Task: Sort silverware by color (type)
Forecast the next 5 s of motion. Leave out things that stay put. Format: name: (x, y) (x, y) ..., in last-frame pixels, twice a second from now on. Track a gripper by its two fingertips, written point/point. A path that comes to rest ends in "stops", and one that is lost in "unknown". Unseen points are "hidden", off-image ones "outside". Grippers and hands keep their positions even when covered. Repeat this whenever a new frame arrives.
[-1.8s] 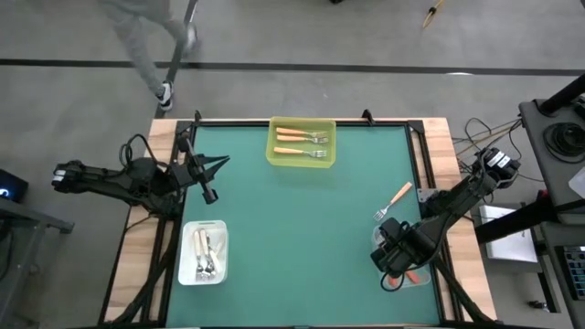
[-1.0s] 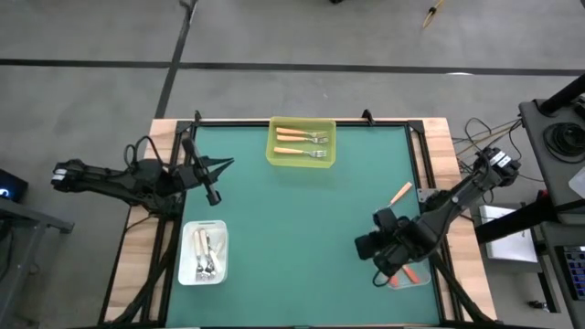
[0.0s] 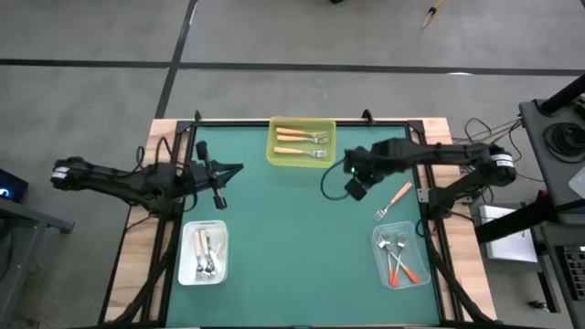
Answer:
fork with peach handle: (393, 201) (393, 201) (393, 201) (393, 201) (393, 201) (393, 201) (393, 200) (392, 198) (388, 192) (368, 174) (337, 147)
robot's right gripper: (362, 180)/(364, 177) (380, 169)/(381, 166) (394, 187)/(394, 184) (399, 192)/(398, 189) (395, 198)/(394, 193) (400, 203)/(398, 194) (394, 203)/(391, 195) (391, 199)/(390, 194) (388, 193)/(387, 192) (367, 176)/(367, 175) (333, 149)/(333, 148)

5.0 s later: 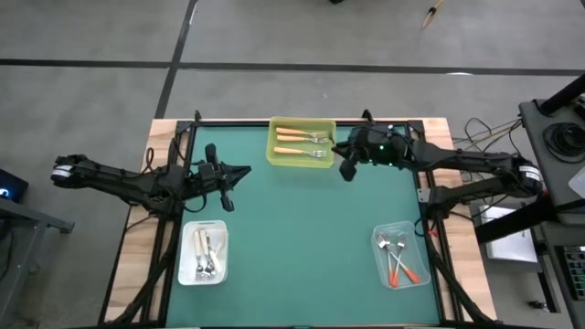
fork with peach handle: (337, 147) (321, 150) (304, 153) (303, 153) (301, 153) (301, 154) (298, 156) (286, 157) (274, 161) (275, 182) (276, 198)
robot's left gripper: (251, 168)/(251, 168) (251, 168)/(251, 168) (268, 172)/(268, 172) (283, 166)/(286, 174) (290, 159)/(297, 168) (295, 160)/(301, 168) (296, 161)/(298, 163) (292, 165)/(293, 166) (268, 168)/(269, 169) (264, 200)/(264, 202) (260, 215)/(261, 216)
robot's right gripper: (333, 149)/(333, 148) (307, 151)/(308, 150) (298, 156)/(299, 155) (295, 156)/(296, 155) (296, 155)/(296, 154) (296, 154)/(297, 154) (296, 158)/(296, 157) (293, 162)/(298, 156) (290, 178)/(293, 171) (281, 200)/(281, 192) (279, 202)/(275, 195)

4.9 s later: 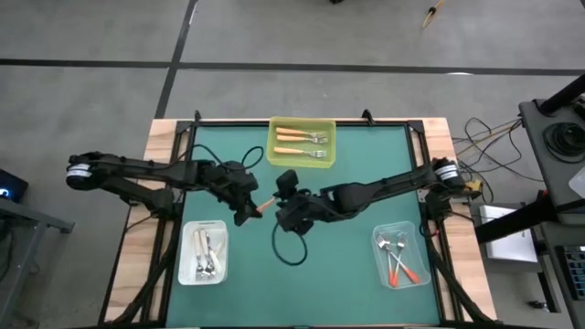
fork with peach handle: (276, 198) (276, 198) (275, 198) (275, 196) (276, 183) (281, 155) (291, 138) (298, 137) (299, 140) (298, 145) (298, 150)
robot's left gripper: (261, 214)/(261, 216) (260, 214)/(260, 215) (261, 214)/(261, 215) (262, 209)/(263, 212) (255, 172)/(257, 179) (239, 160)/(241, 168) (240, 161)/(242, 169) (240, 146)/(243, 155) (240, 142)/(243, 151) stops
robot's right gripper: (278, 202)/(275, 194) (276, 198)/(272, 192) (273, 195)/(272, 193) (274, 195)/(273, 194) (282, 182)/(281, 181) (283, 153)/(283, 152) (290, 141)/(290, 140) (301, 140)/(301, 139) (300, 142)/(300, 141) (299, 149)/(299, 148) (298, 151)/(299, 151)

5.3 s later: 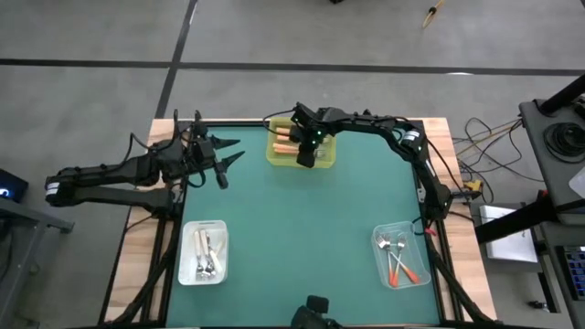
robot's left gripper: (240, 141)/(244, 150) (240, 141)/(244, 150) (240, 142)/(244, 151) (237, 164)/(238, 173) (221, 166)/(221, 175) (219, 169)/(219, 178) (226, 173)/(226, 181) (229, 175)/(230, 183) stops
robot's right gripper: (300, 152)/(300, 151) (298, 152)/(298, 150) (294, 145)/(295, 143) (296, 156)/(296, 154) (326, 171)/(326, 170) (347, 176)/(347, 175) (360, 184)/(360, 182) (368, 188)/(368, 186) (365, 186)/(365, 184) (367, 183)/(367, 181) (367, 180)/(368, 178)

